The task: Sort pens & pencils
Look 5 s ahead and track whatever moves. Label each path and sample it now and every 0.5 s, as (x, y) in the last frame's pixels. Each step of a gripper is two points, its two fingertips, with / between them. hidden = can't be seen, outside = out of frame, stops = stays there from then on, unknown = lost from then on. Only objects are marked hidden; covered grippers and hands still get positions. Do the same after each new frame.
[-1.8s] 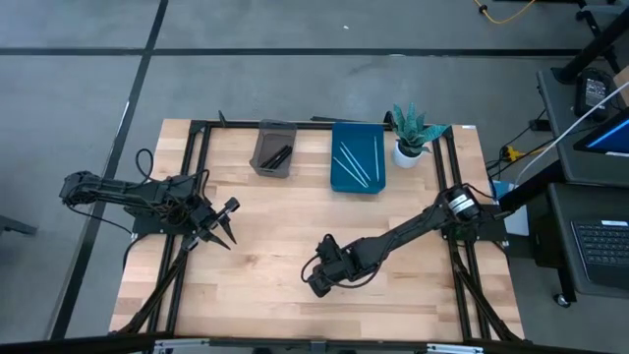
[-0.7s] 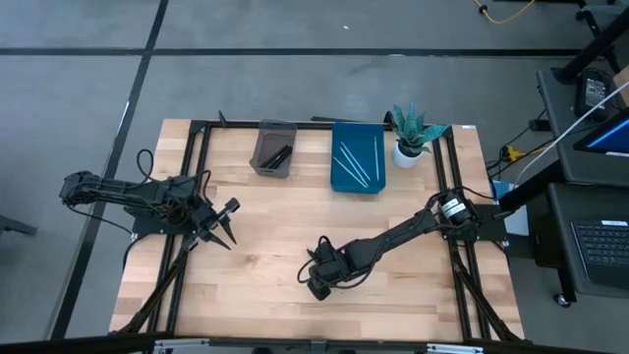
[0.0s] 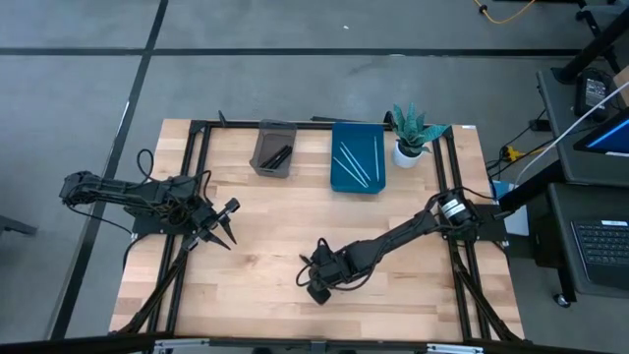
black pen: (316, 266) (306, 266) (298, 244) (294, 239) (290, 234) (290, 234) (290, 235) (290, 234) hidden hidden hidden
robot's right gripper: (327, 280)/(327, 279) (315, 275)/(316, 274) (314, 254)/(314, 254) (311, 256)/(312, 254) (291, 246)/(297, 236) (287, 247)/(292, 239) (288, 249)/(292, 241) (295, 250)/(299, 243) (301, 248)/(302, 247) (302, 246)/(303, 245) (304, 239)/(304, 239)

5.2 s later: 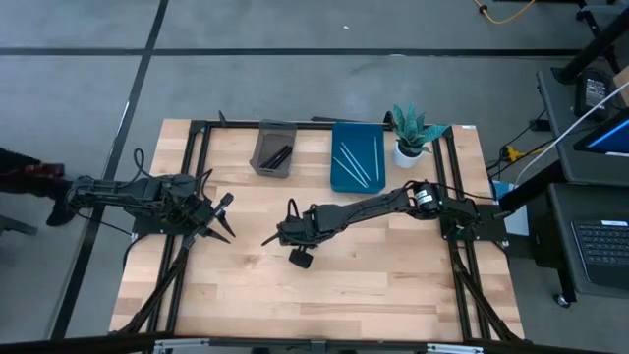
robot's left gripper: (235, 238)/(231, 243) (242, 233)/(239, 238) (257, 226)/(255, 231) (267, 230)/(265, 235) (286, 225)/(284, 230) (295, 229)/(293, 234) (299, 230)/(297, 235) (297, 230)/(295, 235) (295, 238)/(294, 242) stops
robot's right gripper: (302, 239)/(302, 239) (307, 215)/(307, 215) (317, 203)/(317, 203) (345, 195)/(346, 194) (338, 214)/(338, 214) (346, 218)/(346, 217) stops

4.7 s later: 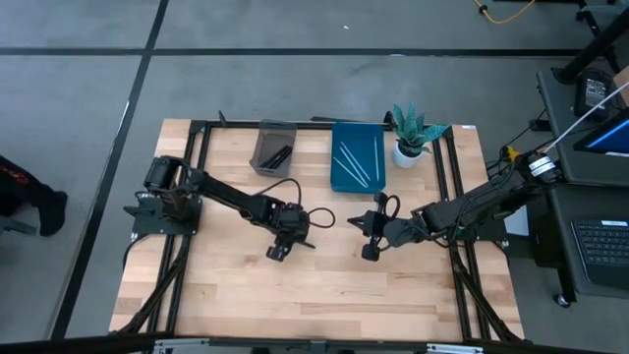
black pen: (297, 240) (297, 237) (297, 235) (286, 212) (276, 171) (277, 145) (277, 140) (276, 140) (271, 140) stops
robot's left gripper: (294, 238)/(292, 243) (293, 241)/(293, 241) (296, 236)/(296, 236) (287, 212)/(286, 212) (281, 178)/(281, 179) (284, 142)/(284, 143) (281, 136)/(281, 136) (279, 138)/(280, 138) (272, 141)/(272, 141) (265, 140)/(266, 141) (271, 150)/(271, 150)

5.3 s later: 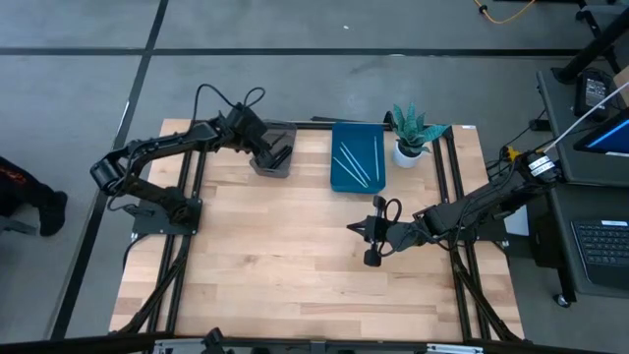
black pen: (273, 145) (274, 148) (276, 155) stops
robot's left gripper: (271, 147)/(271, 147) (271, 150)/(271, 151) (275, 154)/(276, 156) (275, 148)/(276, 151) (257, 148)/(258, 153) (227, 169)/(227, 174) (241, 179)/(240, 183) (247, 190)/(247, 194) stops
robot's right gripper: (347, 228)/(347, 227) (347, 228)/(347, 227) (347, 228)/(347, 227) (347, 228)/(347, 227) (347, 227)/(347, 227) (347, 230)/(347, 229) (347, 230)/(347, 229) (346, 230)/(346, 229) (345, 226)/(345, 226) (378, 195)/(378, 194) (405, 192)/(405, 192)

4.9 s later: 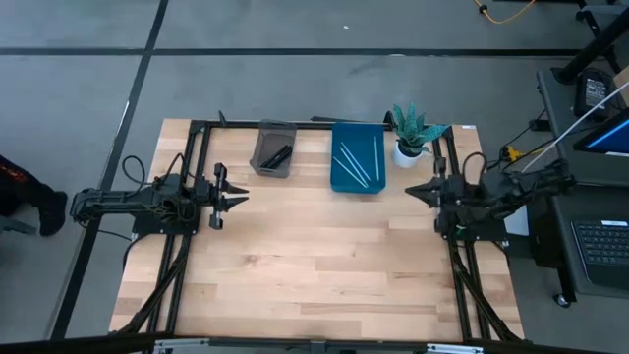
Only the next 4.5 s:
robot's right gripper: (403, 192)/(403, 191) (402, 202)/(402, 202) (403, 215)/(403, 215) (403, 220)/(403, 220) (396, 210)/(396, 209) stops

